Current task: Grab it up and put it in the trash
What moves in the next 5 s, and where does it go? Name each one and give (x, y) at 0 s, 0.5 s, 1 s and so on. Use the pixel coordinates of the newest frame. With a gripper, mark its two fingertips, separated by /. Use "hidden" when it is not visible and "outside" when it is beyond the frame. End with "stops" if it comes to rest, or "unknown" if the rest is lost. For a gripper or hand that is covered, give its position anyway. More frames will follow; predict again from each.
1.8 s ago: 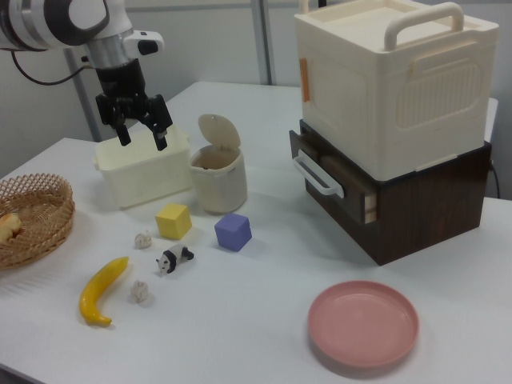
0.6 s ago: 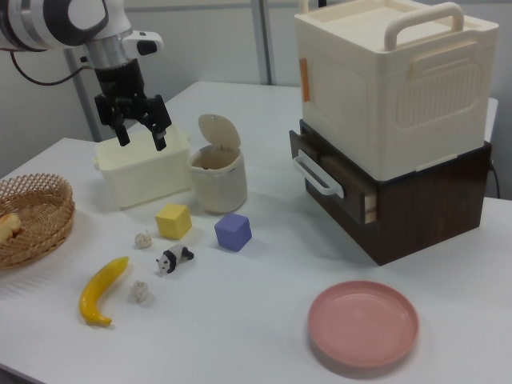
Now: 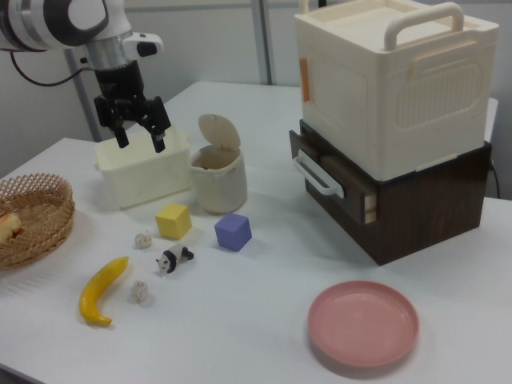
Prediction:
gripper: (161, 151)/(127, 147) (161, 151)/(127, 147) (161, 151)/(127, 147) (161, 151)/(127, 147) (154, 151)/(121, 146) (133, 148)/(100, 144) (112, 152)/(80, 149) (129, 175)/(98, 171) (143, 202)/(113, 197) (155, 227)/(127, 222) (154, 238)/(126, 233)

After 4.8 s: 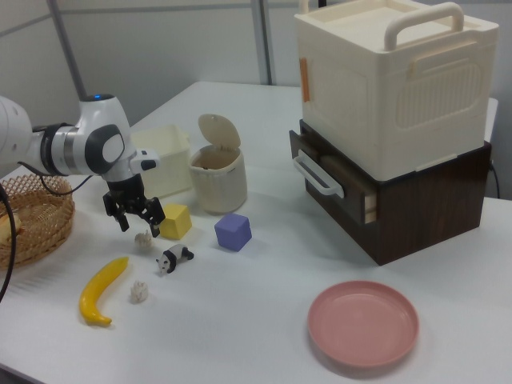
white crumpled paper ball: (143, 240) (141, 240) (140, 234) (139, 215) (139, 195) (155, 175) (181, 157) (200, 150) hidden hidden hidden
gripper: (156, 236)/(128, 231) (153, 240)/(127, 236) (144, 240)/(138, 239) (145, 238)/(139, 237) (141, 204)/(136, 203) (153, 174)/(148, 173) (182, 154)/(177, 153) (204, 151)/(199, 150) (211, 150)/(203, 148) (217, 148)/(195, 146) (216, 151)/(193, 148)

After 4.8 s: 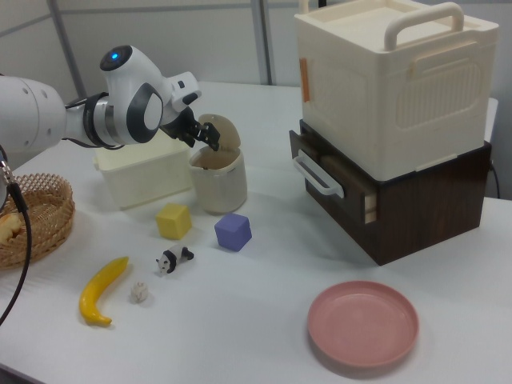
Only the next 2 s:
gripper: (217, 148)/(195, 145) (204, 154)/(180, 152) (166, 157)/(136, 155) (148, 157)/(118, 155) (151, 159)/(121, 152)

